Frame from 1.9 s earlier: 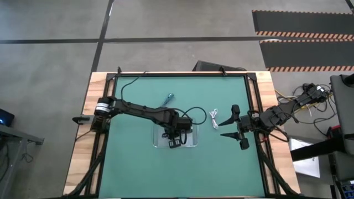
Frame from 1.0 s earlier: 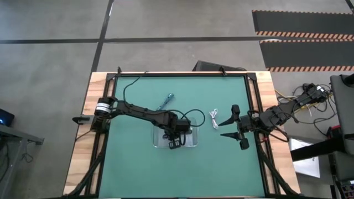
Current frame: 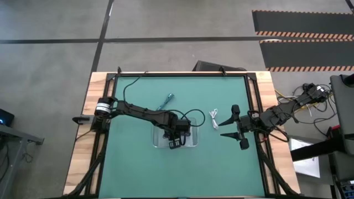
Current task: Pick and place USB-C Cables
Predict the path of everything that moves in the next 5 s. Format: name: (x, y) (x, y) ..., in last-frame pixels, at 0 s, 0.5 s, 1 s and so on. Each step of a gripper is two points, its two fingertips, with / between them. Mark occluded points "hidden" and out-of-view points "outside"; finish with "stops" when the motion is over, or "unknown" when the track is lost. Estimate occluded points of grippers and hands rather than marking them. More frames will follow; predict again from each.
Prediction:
left gripper: (176, 132)/(178, 139) (176, 131)/(178, 139) (178, 129)/(178, 139) (182, 138)/(180, 148) (182, 144)/(179, 155) (181, 144)/(179, 152) (177, 140)/(176, 149) (177, 140)/(176, 149) (177, 139)/(176, 148) stops
right gripper: (218, 125)/(220, 135) (218, 125)/(220, 135) (216, 122)/(217, 131) (212, 120)/(211, 128) (210, 119)/(208, 125) (213, 117)/(212, 122) (216, 118)/(211, 121) (217, 119)/(211, 122) (216, 119)/(213, 121) (215, 118)/(213, 119) (213, 115)/(212, 117)

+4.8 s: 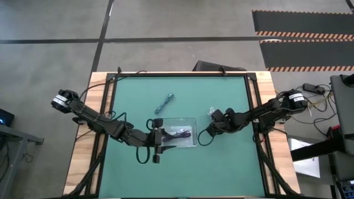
white bundled cable: (213, 117) (211, 112) (209, 108) (206, 107) (200, 114) (195, 120) (196, 119) (196, 119) (197, 119) (195, 121) (187, 123)
left gripper: (177, 137)/(176, 146) (178, 135)/(178, 144) (179, 133)/(179, 142) (181, 130)/(181, 139) (186, 124)/(188, 133) (191, 120)/(194, 128) (193, 118)/(196, 126) (195, 118)/(197, 124) (196, 120)/(196, 122) (194, 123)/(195, 124) (187, 124)/(187, 126)
right gripper: (214, 117)/(212, 118) (212, 113)/(210, 115) (209, 110)/(208, 112) (206, 109)/(205, 110) (201, 116)/(200, 118) (197, 122)/(196, 124) (197, 121)/(196, 123) (197, 121)/(196, 123) (198, 121)/(196, 125) stops

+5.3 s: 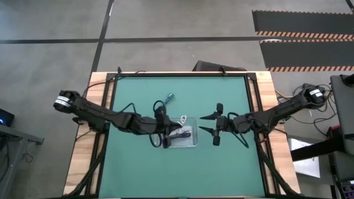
white bundled cable: (181, 124) (178, 127) (175, 127) (174, 128) hidden hidden hidden hidden (174, 130) stops
left gripper: (181, 125)/(182, 127) (177, 128)/(177, 130) (174, 127)/(175, 129) (173, 127)/(173, 129) (173, 128)/(173, 131) (173, 129)/(174, 131) (172, 128)/(174, 132) (172, 126)/(174, 133) (168, 121)/(171, 129) (164, 109)/(167, 117) (161, 101)/(165, 108)

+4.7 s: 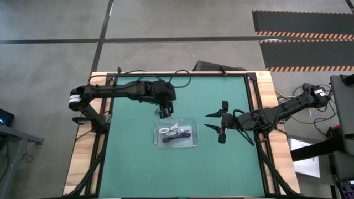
teal bundled cable: (164, 103) (164, 103) (164, 103) (164, 103) (164, 103) (164, 103) (165, 100) (165, 97) (165, 93) (171, 100) (178, 110)
left gripper: (163, 103)/(165, 112) (160, 99)/(164, 106) (159, 97)/(165, 104) (160, 100)/(166, 105) (161, 101)/(166, 105) (162, 103)/(165, 105) (163, 100)/(165, 102) (163, 97)/(165, 98) (163, 93)/(165, 95) (169, 100)/(171, 102) (177, 109)/(178, 111)
right gripper: (205, 116)/(204, 124) (205, 116)/(204, 124) (205, 116)/(204, 124) (205, 116)/(204, 124) (205, 116)/(204, 124) (205, 116)/(204, 124) (205, 116)/(204, 124) (205, 116)/(204, 124) (205, 116)/(204, 124) (202, 116)/(200, 125) (198, 116)/(195, 125)

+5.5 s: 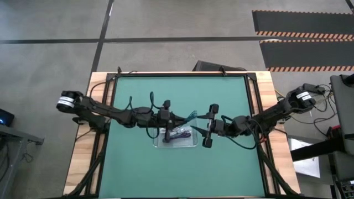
teal bundled cable: (185, 121) (187, 121) (189, 121) (189, 121) (189, 119) (188, 118) (182, 123) (176, 129) (176, 132) (175, 134) (175, 135)
left gripper: (185, 119)/(185, 121) (187, 119)/(188, 122) (189, 119)/(190, 123) (183, 116)/(185, 122) (172, 110)/(174, 118) (161, 105)/(163, 114) (160, 104)/(161, 113) stops
right gripper: (195, 117)/(190, 125) (194, 118)/(191, 124) (193, 119)/(191, 122) (190, 118)/(189, 121) (186, 117)/(185, 119) (182, 115)/(181, 118) (176, 122)/(175, 124) (170, 128)/(170, 130) (171, 131)/(172, 134) (172, 133)/(173, 136) (171, 133)/(172, 138)

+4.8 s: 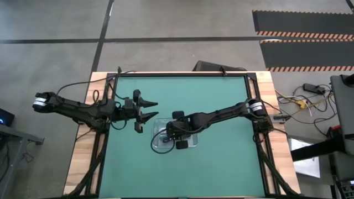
left gripper: (158, 103)/(159, 113) (158, 103)/(159, 113) (159, 104)/(159, 113) (159, 106)/(159, 114) (158, 113)/(158, 120) (154, 123)/(153, 127) (146, 124)/(145, 125) (140, 122)/(140, 124) (136, 122)/(136, 124) (138, 123)/(138, 125) (140, 124)/(139, 127)
right gripper: (171, 133)/(173, 137) (170, 134)/(171, 139) (174, 135)/(175, 139) (193, 124)/(193, 128) (210, 116)/(210, 118) (216, 110)/(216, 111) (219, 110)/(219, 111) (223, 109)/(223, 110) (226, 108)/(226, 110) stops

